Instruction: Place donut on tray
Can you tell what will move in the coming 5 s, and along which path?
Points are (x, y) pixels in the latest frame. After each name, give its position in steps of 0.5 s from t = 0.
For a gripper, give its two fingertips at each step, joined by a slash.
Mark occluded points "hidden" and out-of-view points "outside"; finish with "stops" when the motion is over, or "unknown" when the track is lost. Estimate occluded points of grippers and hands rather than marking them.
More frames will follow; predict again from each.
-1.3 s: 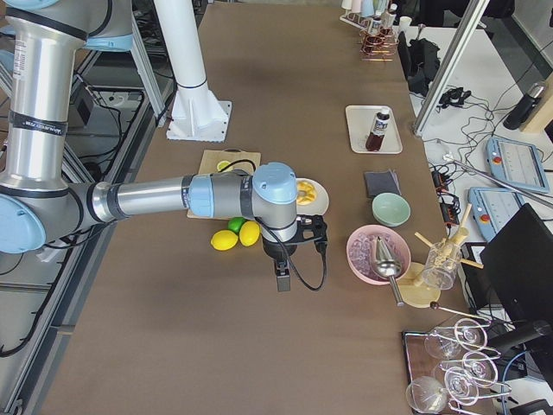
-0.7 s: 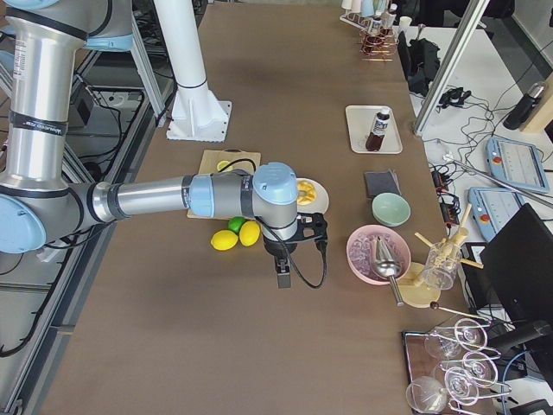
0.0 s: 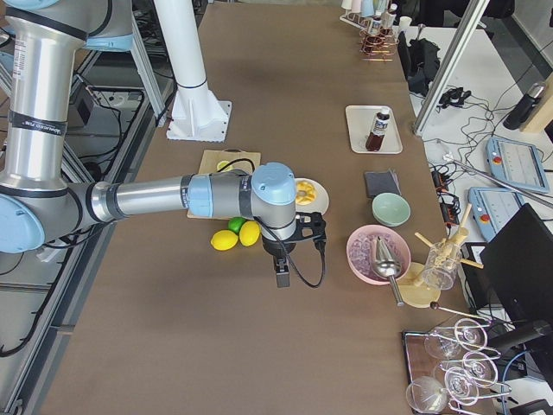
white round plate: (302, 200) (302, 200) (302, 200) (302, 200) (302, 200) (302, 200) (302, 200) (302, 200) (302, 197) (302, 192) (303, 187)
robot's right gripper: (280, 253)/(283, 284) (276, 254)/(279, 284) (266, 254)/(267, 285) (260, 250)/(261, 280) (272, 238)/(276, 265) (281, 228)/(285, 252) (292, 217)/(293, 239) (294, 217)/(295, 238) (300, 216)/(301, 234) (301, 215)/(301, 225) (302, 207)/(302, 209)

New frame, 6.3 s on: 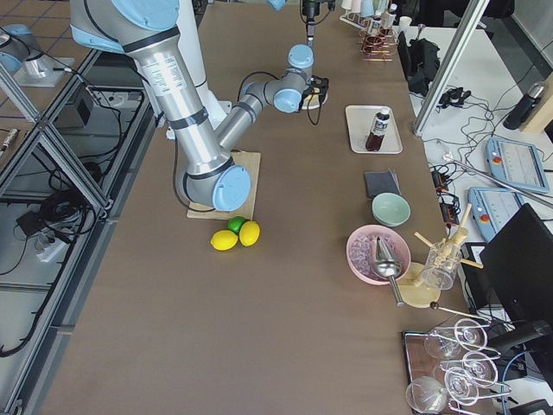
white round plate: (308, 95) (308, 83) (314, 78) (321, 74) (320, 72) (316, 68) (313, 69) (317, 73) (333, 82) (350, 93) (367, 106)
yellow glazed donut: (308, 91) (309, 80) (315, 75) (321, 72) (321, 69) (317, 65) (314, 66) (317, 70) (334, 79) (351, 89) (368, 102)
robot's left gripper: (307, 43)/(308, 48) (301, 53)/(303, 58) (300, 55)/(303, 59) (299, 57)/(302, 60) (298, 59)/(300, 62) (298, 59)/(300, 61) (299, 60)/(299, 61) (300, 61)/(300, 61) (315, 67)/(315, 68) (343, 84)/(344, 84) (359, 98)/(360, 99)
robot's right gripper: (299, 107)/(299, 108) (299, 95)/(298, 96) (305, 87)/(305, 88) (310, 86)/(310, 87) (309, 84)/(309, 85) (305, 80)/(305, 81) (302, 79)/(302, 80) (304, 72)/(300, 82) (307, 69)/(300, 89) (305, 90)/(297, 109) (308, 110)/(300, 129)

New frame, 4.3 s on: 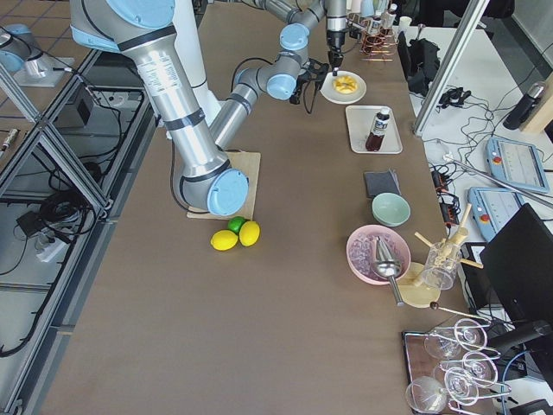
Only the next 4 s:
white round plate: (343, 87) (360, 101) (375, 113) (375, 118) stops
yellow glazed donut: (345, 84) (361, 97) (376, 110) (374, 115) stops
robot's left gripper: (332, 76)/(332, 76) (356, 94)/(357, 94) (361, 103)/(361, 103) (360, 105)/(362, 107) (353, 72)/(358, 79) (343, 24)/(344, 32) outside outside outside
robot's right gripper: (306, 82)/(298, 101) (307, 103)/(298, 122) (308, 126)/(301, 147) (309, 158)/(306, 179) (321, 184)/(321, 208) (335, 216)/(338, 243) (340, 253)/(347, 282) (335, 268)/(342, 299) (330, 273)/(336, 306)

